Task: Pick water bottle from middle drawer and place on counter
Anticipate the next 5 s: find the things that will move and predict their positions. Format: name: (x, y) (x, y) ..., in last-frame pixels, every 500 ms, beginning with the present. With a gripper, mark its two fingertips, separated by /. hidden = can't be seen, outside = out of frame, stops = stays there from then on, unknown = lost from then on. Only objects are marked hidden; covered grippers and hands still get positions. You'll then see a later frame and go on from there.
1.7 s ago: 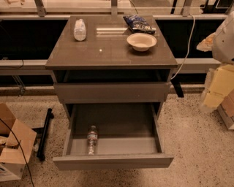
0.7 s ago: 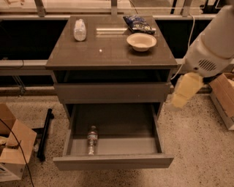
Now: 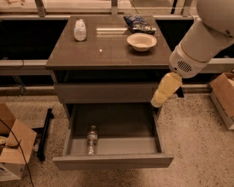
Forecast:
robot gripper with yellow fingers: (154, 105)/(172, 68) (139, 110)/(159, 76) (120, 114)/(144, 87) (111, 115)/(139, 92) (104, 117)/(136, 98) (96, 119)/(132, 104) (91, 120)/(127, 109) (89, 121)/(125, 113) (83, 124)/(119, 117) (78, 129)/(113, 124) (75, 138)/(110, 136)

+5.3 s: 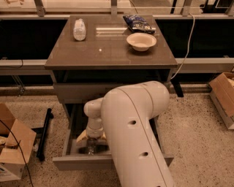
clear water bottle with red label: (92, 140) (94, 140) (99, 139) (101, 132) (111, 131) (124, 134) (145, 126) (153, 106) (154, 105) (147, 89) (140, 74)
robot gripper with yellow fingers: (77, 142)/(110, 141) (86, 145)/(107, 146) (91, 143)/(105, 143) (93, 134)/(106, 136) (104, 133)/(116, 133) (119, 136)/(130, 133) (141, 131)/(149, 125) (151, 112)/(157, 106) (151, 111)/(157, 105) (144, 97)/(150, 90) (137, 82)/(144, 75)

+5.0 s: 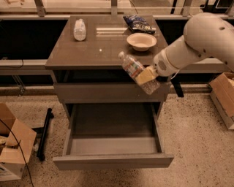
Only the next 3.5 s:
clear water bottle with red label: (140, 74) (123, 56) (106, 37) (100, 35) (97, 34) (93, 32) (91, 35) (93, 43)
robot gripper with yellow fingers: (137, 82)/(144, 75) (122, 65)/(128, 58) (106, 47)/(112, 39) (100, 45)/(106, 38) (97, 43)/(103, 36) (93, 42)/(99, 34) (91, 44)/(97, 37) (92, 50)/(98, 41)

